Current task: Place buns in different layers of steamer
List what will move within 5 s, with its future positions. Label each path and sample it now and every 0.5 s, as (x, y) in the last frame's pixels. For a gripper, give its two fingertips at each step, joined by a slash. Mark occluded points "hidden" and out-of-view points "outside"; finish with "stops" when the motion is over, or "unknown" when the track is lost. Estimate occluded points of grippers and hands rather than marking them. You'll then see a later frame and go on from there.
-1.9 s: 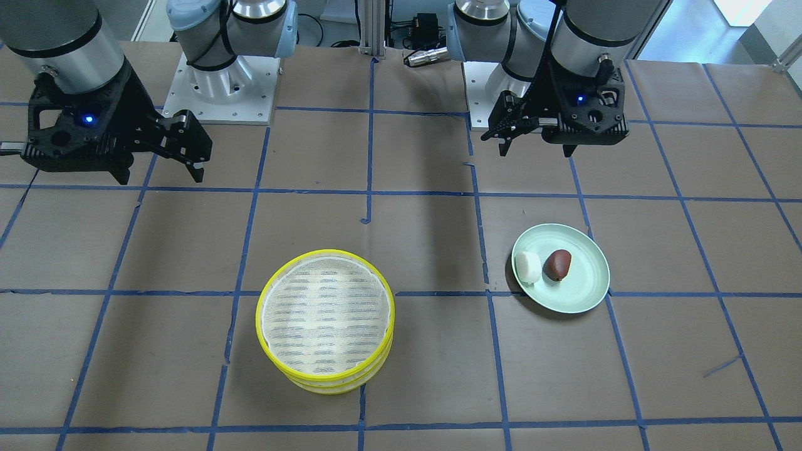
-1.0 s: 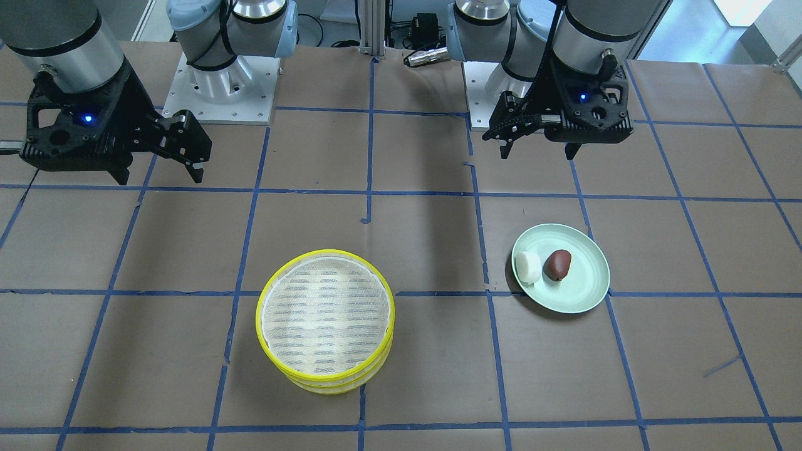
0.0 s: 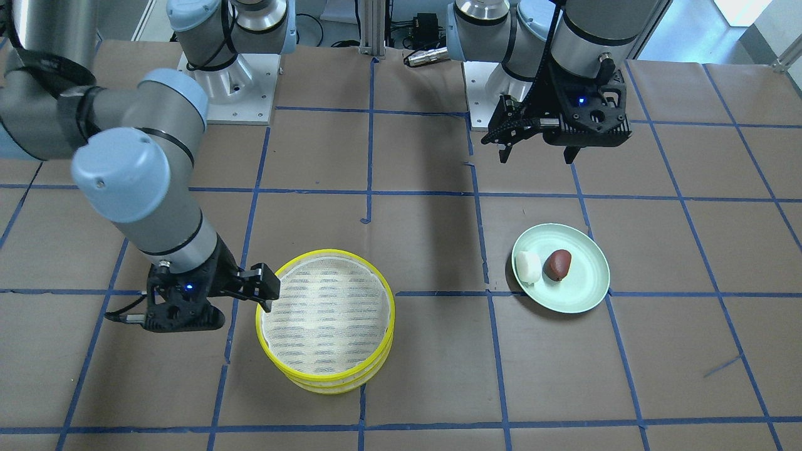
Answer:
yellow-rimmed steamer layer: (326, 317) (326, 317) (309, 306) (264, 276) (219, 246) (182, 213) (161, 178) (153, 168) (150, 167) (147, 165) (144, 163)
white bun: (528, 267) (528, 267) (528, 267) (528, 267) (528, 267) (528, 267) (528, 267) (528, 267) (528, 267) (485, 275) (410, 293)
robot's left gripper: (563, 161)/(504, 160) (562, 162)/(503, 161) (562, 162)/(503, 161) (573, 165)/(514, 162) (601, 218)/(552, 211) (581, 258)/(540, 251) (560, 269)/(524, 264) (542, 269)/(523, 266) (540, 267)/(534, 266) (508, 274)/(505, 274) (380, 295)/(378, 295)
robot's right gripper: (272, 313)/(216, 316) (282, 322)/(243, 325) (268, 318)/(263, 319) (256, 301)/(251, 301) (181, 273)/(175, 274) (107, 206)/(102, 206) (85, 171)/(79, 171) (75, 167)/(70, 167) (73, 166)/(67, 166) (67, 163)/(61, 163) (67, 161)/(61, 161)

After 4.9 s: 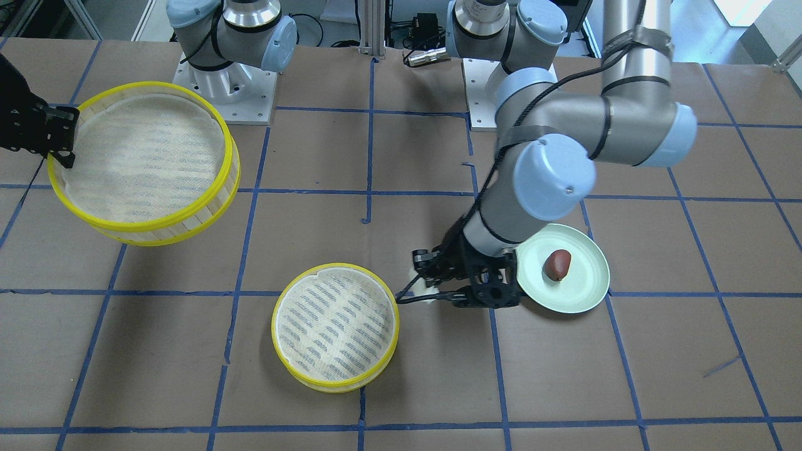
yellow-rimmed steamer layer: (144, 163) (144, 163) (198, 206) (256, 253) (307, 292) (323, 299) (331, 303) (332, 307) (332, 313) stops
white bun: (427, 287) (346, 315) hidden hidden hidden hidden hidden hidden hidden hidden hidden
brown bun: (558, 264) (558, 264) (558, 264) (558, 264) (558, 264) (559, 265) (563, 268) (558, 273) (538, 277) (481, 276) (418, 274)
robot's left gripper: (404, 290)/(402, 290) (347, 296)/(337, 295) (396, 296)/(356, 294) (525, 276)/(482, 275) (585, 257)/(550, 253) (584, 263)/(551, 257) (570, 261)/(559, 260) (567, 267)/(564, 267) (537, 269)/(533, 269) (521, 271)/(517, 272) (433, 265)/(430, 265)
robot's right gripper: (67, 161)/(61, 161) (66, 161)/(61, 161) (78, 166)/(72, 165) (166, 228)/(161, 227) (246, 281)/(241, 280) (265, 289)/(260, 289) (266, 290)/(261, 289) (268, 299)/(264, 298) (270, 302)/(266, 301) (271, 305)/(257, 303) (228, 256)/(173, 249)

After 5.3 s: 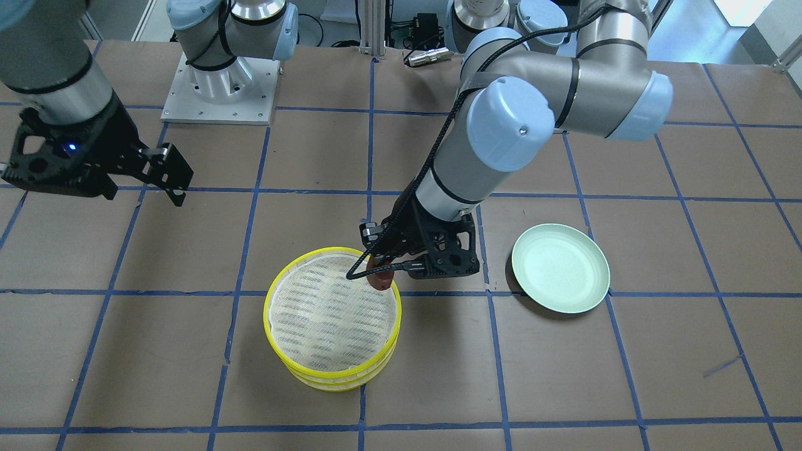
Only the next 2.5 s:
brown bun: (380, 273) (375, 286) (370, 299) stops
robot's left gripper: (381, 262)/(377, 262) (343, 279)/(338, 279) (358, 288)/(324, 287) (447, 242)/(393, 241) (534, 163)/(475, 163) (551, 169)/(489, 167)
robot's right gripper: (178, 202)/(115, 195) (183, 164)/(117, 161) (185, 162)/(119, 159) (205, 163)/(137, 163) (221, 162)/(153, 163) (231, 161)/(163, 163)

